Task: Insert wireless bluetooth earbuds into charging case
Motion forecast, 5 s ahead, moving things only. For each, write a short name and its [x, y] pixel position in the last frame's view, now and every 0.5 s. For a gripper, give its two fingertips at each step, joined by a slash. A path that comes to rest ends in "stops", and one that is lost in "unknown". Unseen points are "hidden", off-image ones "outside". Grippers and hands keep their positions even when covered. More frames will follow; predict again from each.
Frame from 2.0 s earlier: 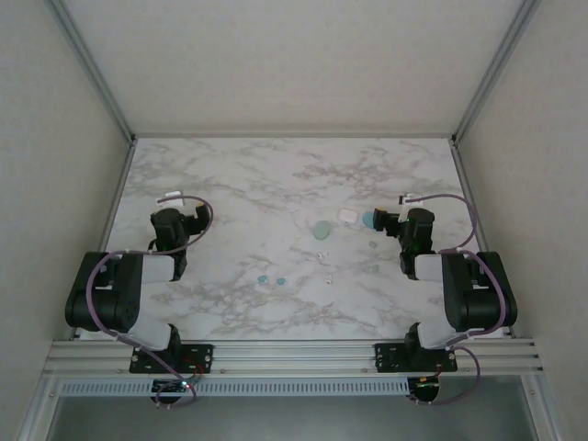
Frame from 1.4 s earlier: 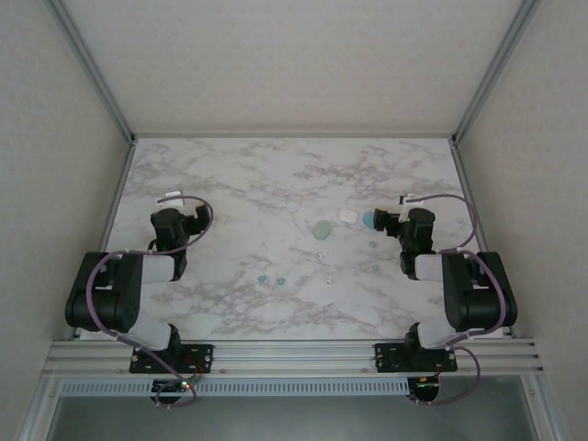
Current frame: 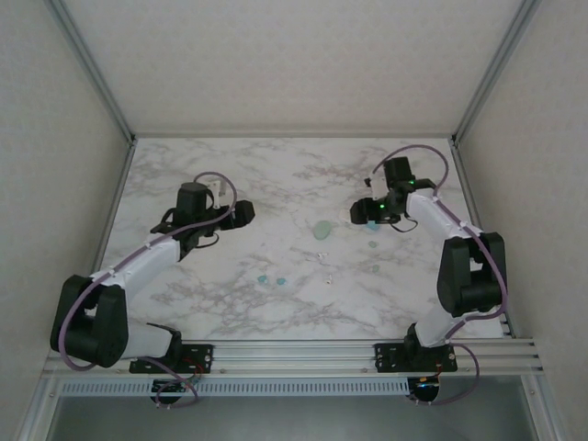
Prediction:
mint green charging case: [322, 230] [322, 230] hidden hidden hidden [314, 223] [314, 223] [313, 223] [313, 219] [311, 210] [309, 201]
robot's left gripper: [227, 211]/[252, 210] [217, 210]/[245, 206] [213, 212]/[242, 207] [210, 214]/[239, 209] [208, 215]/[237, 210] [205, 220]/[235, 218] [204, 219]/[235, 219] [206, 221]/[236, 222] [206, 220]/[236, 220] [221, 206]/[248, 213] [266, 179]/[280, 205]
robot's right gripper: [352, 218]/[370, 217] [318, 230]/[337, 229] [305, 246]/[324, 246] [290, 237]/[308, 236] [301, 224]/[315, 213] [319, 225]/[321, 204] [318, 233]/[317, 214] [316, 232]/[315, 220] [316, 231]/[315, 220] [309, 221]/[310, 211] [311, 211]/[311, 200]

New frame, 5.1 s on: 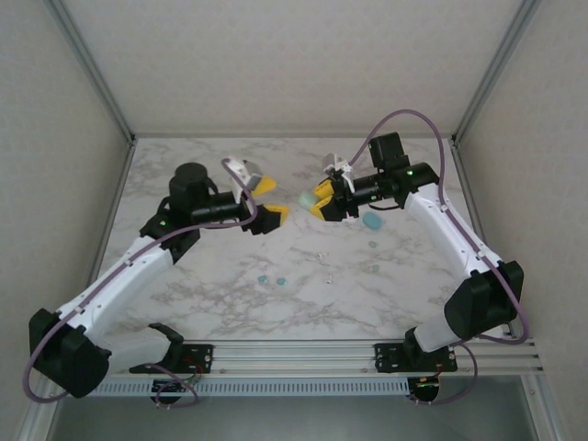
robot's left gripper: [276, 184]/[288, 211] [293, 195]/[302, 217] [298, 198]/[304, 216] [300, 204]/[304, 215] [300, 203]/[303, 213] [300, 202]/[303, 212] [299, 203]/[303, 214] [301, 202]/[306, 219] stops

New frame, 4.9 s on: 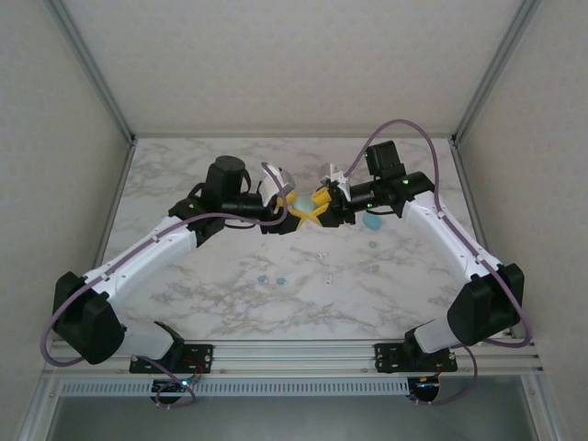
mint green charging case: [304, 204] [304, 204] [304, 203] [304, 203] [304, 203] [301, 201] [299, 190] [298, 183] stops
robot's left gripper: [302, 201]/[307, 218] [302, 201]/[307, 216] [301, 201]/[307, 218] [303, 202]/[307, 216] [303, 203]/[306, 215] [297, 200]/[301, 211] [296, 187]/[301, 198] [298, 184]/[303, 194] [296, 180]/[301, 190] [300, 185]/[304, 195] [294, 184]/[299, 194]
robot's right gripper: [308, 217]/[308, 206] [308, 217]/[308, 206] [308, 216]/[308, 205] [308, 216]/[308, 205] [308, 216]/[308, 204] [314, 206]/[321, 182] [312, 193]/[324, 186] [309, 195]/[320, 189] [308, 189]/[319, 184] [307, 177]/[319, 173] [309, 176]/[324, 172]

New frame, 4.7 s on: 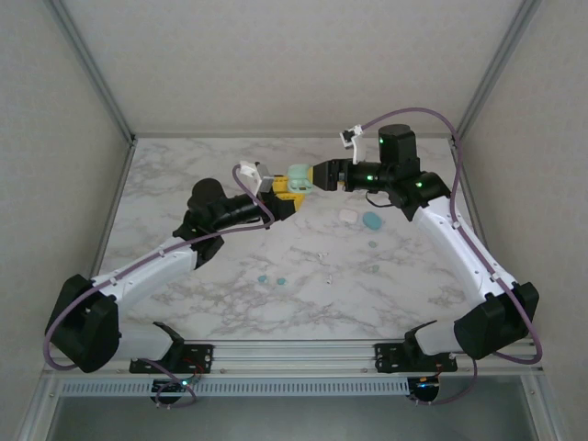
mint green charging case: [300, 179] [294, 180] [289, 180] [288, 180] stops
robot's left gripper: [299, 185]/[304, 195] [289, 183]/[295, 192] [287, 186]/[293, 195] stops
robot's right gripper: [308, 175]/[321, 172] [328, 171]/[344, 168] [378, 233]/[390, 238] [369, 232]/[380, 235] [363, 237]/[372, 236] [364, 239]/[372, 238] [363, 243]/[371, 242] [366, 243]/[373, 242] [367, 243]/[373, 242] stops

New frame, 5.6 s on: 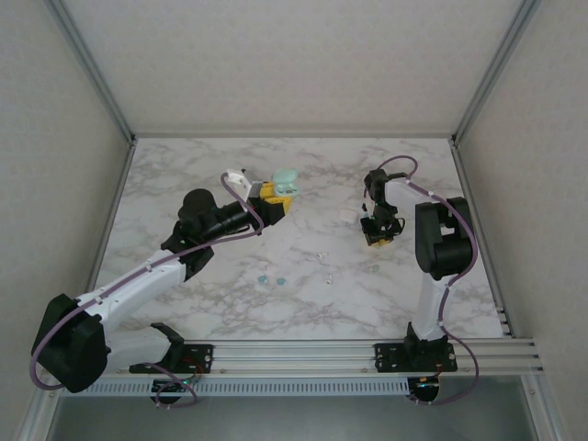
mint green charging case: [286, 183] [280, 179] [261, 173] [268, 178] [277, 180] [285, 181] stops
mint green earbud: [376, 244] hidden [325, 204] [316, 196] [302, 193] [289, 190] [283, 189] stops
robot's left gripper: [284, 189]/[290, 197] [278, 184]/[285, 193] [260, 178]/[267, 186] [267, 184]/[273, 193] [282, 188]/[287, 197] [287, 187]/[292, 197] stops
robot's right gripper: [372, 245]/[377, 244] [343, 219]/[347, 220] [323, 198]/[324, 202] [314, 191]/[315, 195] [289, 184]/[291, 186] [283, 178]/[286, 179] [279, 183]/[282, 183] [279, 182]/[282, 183] [279, 182]/[283, 183] stops

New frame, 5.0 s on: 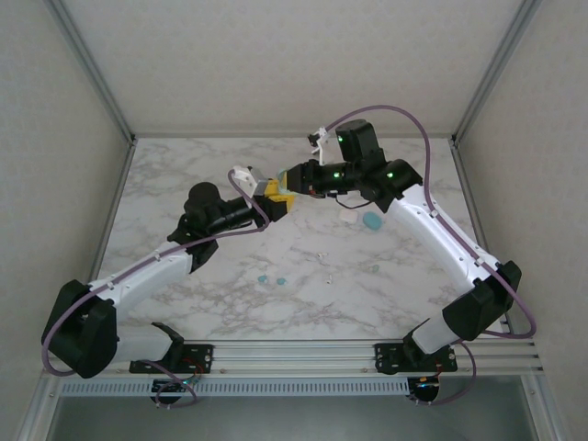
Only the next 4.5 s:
mint green earbud: [375, 268] [375, 268] [375, 268] [375, 268] [375, 268] [375, 268] [373, 267] [370, 263] [366, 259] [364, 258]
robot's right gripper: [282, 184]/[287, 186] [284, 186]/[290, 187] [356, 186]/[369, 187] [371, 266]/[385, 274] [364, 259]/[376, 267] [366, 262]/[378, 270] [365, 264]/[375, 271] [359, 258]/[369, 264] [356, 253]/[366, 257] [356, 256]/[365, 258]

